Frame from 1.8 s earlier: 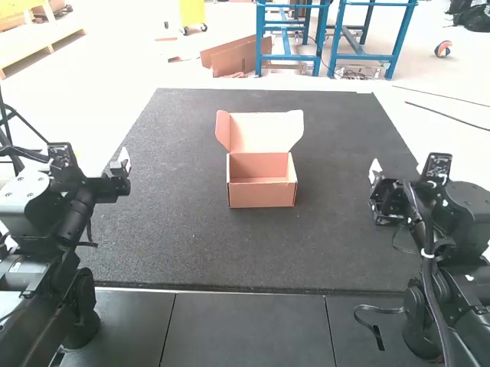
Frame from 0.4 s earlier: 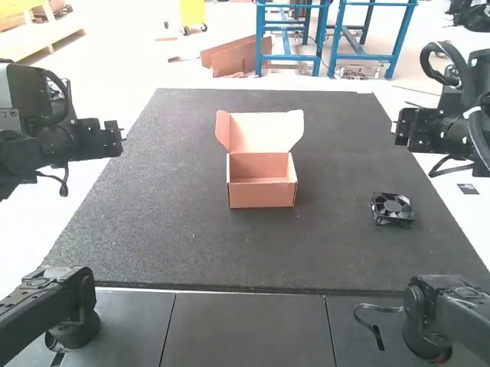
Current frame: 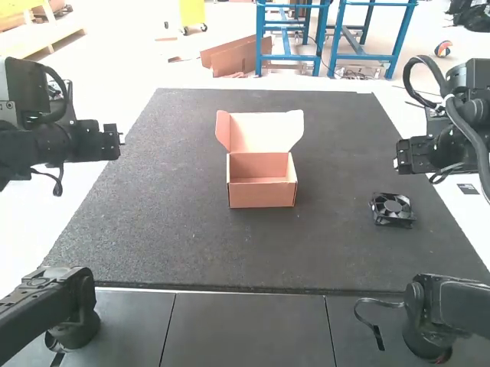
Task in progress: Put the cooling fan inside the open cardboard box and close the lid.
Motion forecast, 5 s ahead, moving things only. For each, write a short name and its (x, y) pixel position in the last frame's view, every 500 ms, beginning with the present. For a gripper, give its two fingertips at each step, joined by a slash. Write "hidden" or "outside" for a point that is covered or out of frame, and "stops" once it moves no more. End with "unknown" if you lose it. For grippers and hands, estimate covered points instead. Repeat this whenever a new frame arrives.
black cooling fan: (392, 209) (392, 209) (392, 209) (392, 209) (392, 209) (392, 209) (392, 209) (392, 210) (393, 211) (395, 210) (395, 184)
robot's left gripper: (74, 146)/(120, 141) (70, 138)/(118, 134) (72, 130)/(119, 128) (86, 127)/(131, 125) (87, 129)/(132, 127) (87, 130)/(132, 128) (87, 131)/(132, 129) (87, 131)/(132, 130) (86, 133)/(131, 131) (83, 131)/(128, 129) (87, 143)/(131, 141)
robot's right gripper: (402, 168)/(446, 164) (412, 183)/(454, 187) (412, 184)/(451, 188) (413, 193)/(451, 195) (410, 205)/(447, 209) (411, 209)/(447, 213) (411, 208)/(447, 212) (410, 205)/(446, 209) (411, 216)/(434, 219) (415, 217)/(415, 217) (416, 186)/(416, 186)

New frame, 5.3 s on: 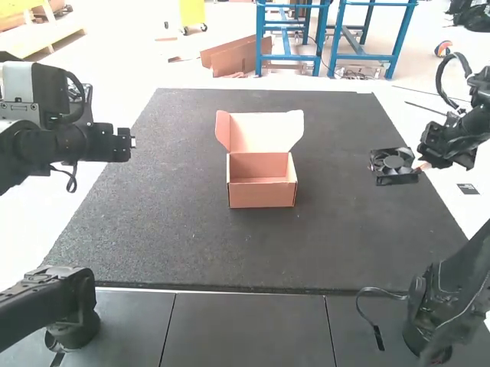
black cooling fan: (394, 166) (341, 129) (284, 119) (266, 121) (261, 142) (253, 165) (259, 174) (259, 185) stops
robot's left gripper: (87, 145)/(131, 143) (88, 148)/(132, 146) (88, 149)/(132, 147) (88, 149)/(132, 147) (88, 150)/(132, 148) (88, 150)/(132, 149) (87, 152)/(131, 151) (86, 151)/(131, 149) (101, 140)/(142, 139) (128, 127)/(165, 128) (149, 119)/(182, 120)
robot's right gripper: (416, 164)/(416, 164) (361, 130)/(361, 130) (302, 114)/(302, 114) (286, 127)/(286, 127) (280, 144)/(280, 144) (271, 166)/(271, 166) (275, 174)/(275, 174) (250, 146)/(276, 160) (288, 118)/(318, 122) (295, 115)/(324, 116) (284, 102)/(312, 104)

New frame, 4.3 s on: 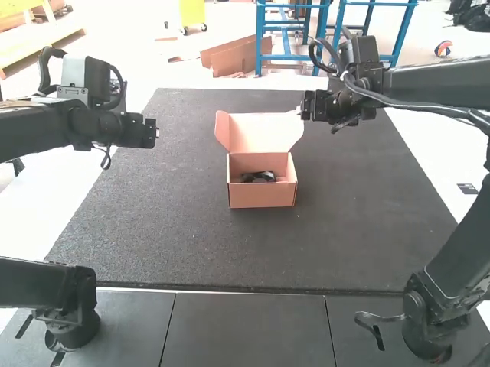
robot's left gripper: (115, 133)/(154, 133) (144, 121)/(179, 122) (155, 120)/(187, 120) (181, 114)/(211, 114) (190, 118)/(220, 118) (194, 120)/(224, 120) (194, 119)/(224, 119) (202, 121)/(232, 121) (202, 132)/(232, 132) (199, 128)/(229, 129) (207, 143)/(237, 144)
robot's right gripper: (299, 113)/(329, 115) (288, 109)/(316, 111) (280, 106)/(307, 111) (287, 106)/(312, 113) (286, 106)/(307, 113) (292, 111)/(298, 113) (295, 111)/(295, 111) (296, 115)/(297, 115) (292, 125)/(292, 125) (287, 140)/(287, 140) (286, 150)/(286, 150)

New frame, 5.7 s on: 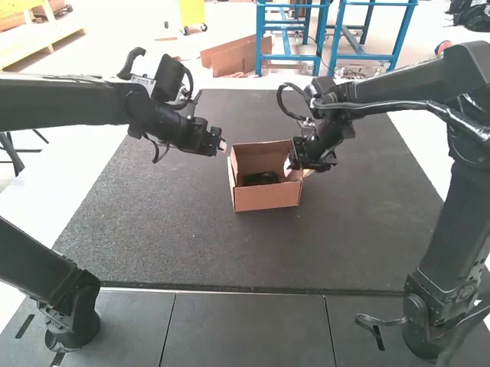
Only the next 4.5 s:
robot's left gripper: (190, 145)/(223, 148) (188, 117)/(222, 120) (212, 128)/(245, 133) (221, 165)/(253, 170) (214, 187)/(245, 192) (215, 158)/(248, 162) (218, 141)/(251, 144) (220, 167)/(251, 173) (220, 152)/(252, 158) (207, 75)/(244, 79)
robot's right gripper: (288, 173)/(301, 173) (313, 109)/(346, 115) (333, 111)/(368, 117) (336, 112)/(372, 119) (336, 123)/(371, 129) (336, 126)/(371, 132) (335, 132)/(370, 138) (335, 131)/(370, 137) (334, 123)/(369, 129) (336, 96)/(372, 98)

